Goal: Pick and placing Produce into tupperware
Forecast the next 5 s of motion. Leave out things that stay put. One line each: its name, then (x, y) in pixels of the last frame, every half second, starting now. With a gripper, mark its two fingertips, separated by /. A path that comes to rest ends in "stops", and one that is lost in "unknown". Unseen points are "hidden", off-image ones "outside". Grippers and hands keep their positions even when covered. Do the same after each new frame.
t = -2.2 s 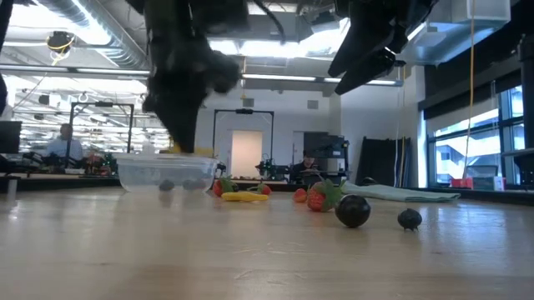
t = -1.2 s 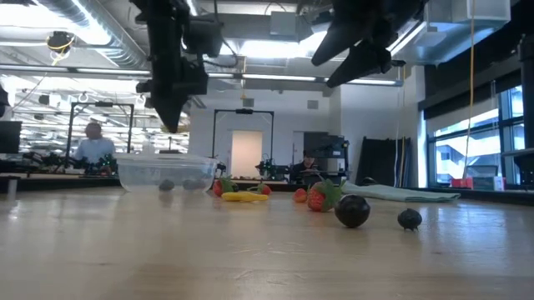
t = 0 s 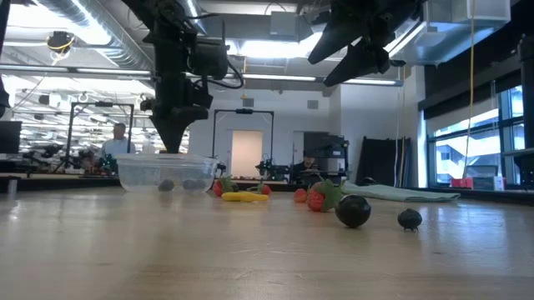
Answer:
yellow toy banana: (167, 166) (164, 175) (161, 183) stops
robot's left gripper: (171, 150)/(174, 152) (204, 145)/(211, 145) (217, 142)/(224, 140) (223, 142)/(231, 140) (223, 149)/(230, 147) (218, 177)/(221, 179) (220, 177)/(217, 182) (221, 177)/(217, 182) (221, 177)/(215, 182) (223, 177)/(216, 182) (226, 174)/(219, 182)

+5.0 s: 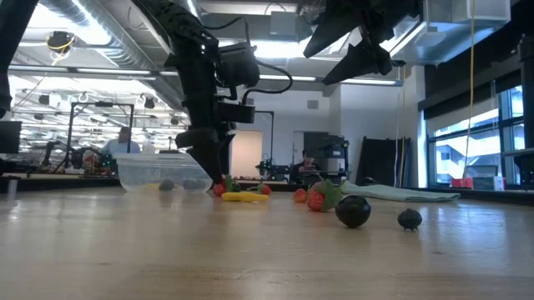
red strawberry: (223, 187) (223, 187) (223, 187) (222, 187) (222, 187) (221, 173) (212, 151) (192, 148) (177, 150) (179, 171) (179, 181)
robot's left gripper: (226, 174)/(219, 182) (228, 174)/(222, 181) (226, 186)/(219, 194) (224, 190)/(219, 196) (223, 191)/(219, 196) (220, 186)/(216, 190) (222, 136)/(221, 139) (176, 140)/(179, 143) (174, 154)/(179, 156) (179, 156)/(185, 159) (215, 143)/(217, 142)

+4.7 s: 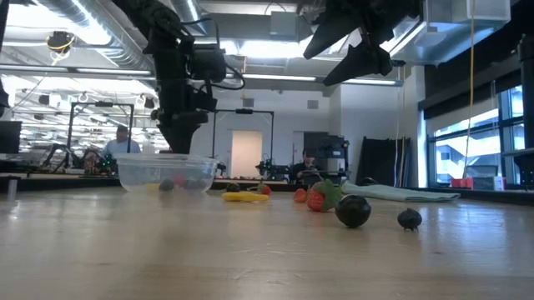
small dark berry: (233, 188) (233, 188) (233, 188) (233, 188) (233, 188) (233, 188) (233, 188) (232, 188) (232, 188) (228, 188) (232, 161)
robot's left gripper: (179, 155)/(185, 158) (241, 131)/(241, 129) (248, 127)/(248, 126) (245, 131)/(245, 132) (234, 175)/(236, 180) (235, 184)/(235, 187) (233, 196)/(233, 199) (227, 199)/(226, 202) (226, 200)/(225, 203) (226, 201)/(225, 203) (235, 163)/(236, 163)

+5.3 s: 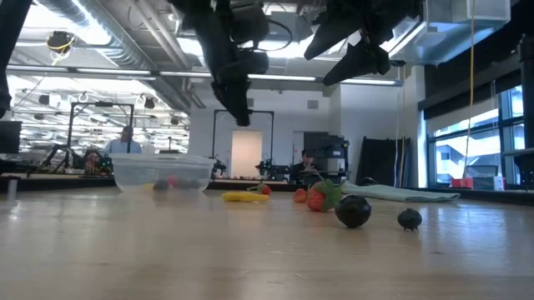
small dark berry: (242, 122) (199, 133) (180, 169) (181, 174) (182, 179) stops
robot's left gripper: (244, 125)/(246, 124) (196, 136)/(199, 137) (177, 157)/(180, 160) (175, 160)/(179, 163) (194, 146)/(199, 147) (255, 130)/(253, 128) (258, 159)/(257, 159) (259, 159)/(256, 158) (251, 174)/(248, 174) (243, 200)/(240, 202) (240, 202)/(239, 202)

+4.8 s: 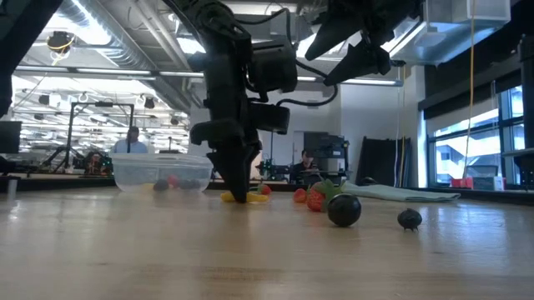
yellow toy banana: (244, 197) (238, 197) (209, 152) (186, 158) (167, 163) (164, 170) (159, 182) stops
robot's left gripper: (241, 201)/(238, 202) (234, 198)/(233, 198) (208, 153)/(208, 153) (172, 136)/(173, 136) (165, 166)/(166, 166) (165, 168)/(166, 168) (164, 166)/(169, 169) (165, 163)/(173, 167) (230, 124)/(234, 119) (283, 114)/(282, 111) (290, 141)/(290, 139)
robot's right gripper: (307, 60)/(323, 84) (307, 60)/(323, 85) (306, 60)/(323, 84) (306, 60)/(323, 84) (306, 60)/(323, 84) (306, 60)/(323, 84) (306, 60)/(323, 84) (306, 60)/(323, 84) (307, 60)/(323, 84) (308, 62)/(323, 85) (337, 81)/(347, 99)

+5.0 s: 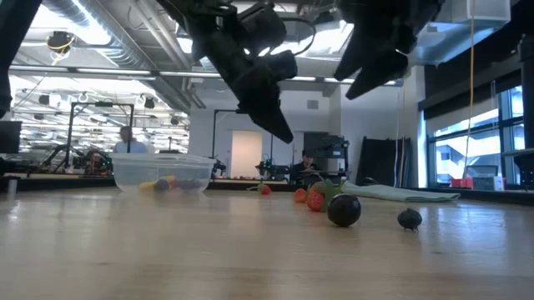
robot's left gripper: (290, 141)/(290, 139) (303, 132)/(303, 129) (303, 132)/(304, 128) (300, 134)/(302, 130) (299, 165)/(300, 165) (298, 201)/(299, 205) (299, 203)/(299, 205) (298, 203)/(298, 205) (300, 203)/(299, 206) (305, 201)/(305, 203) (306, 201)/(306, 203)
robot's right gripper: (337, 81)/(347, 99) (360, 55)/(368, 71) (381, 50)/(378, 79) (383, 55)/(379, 84) (381, 52)/(378, 82) stops

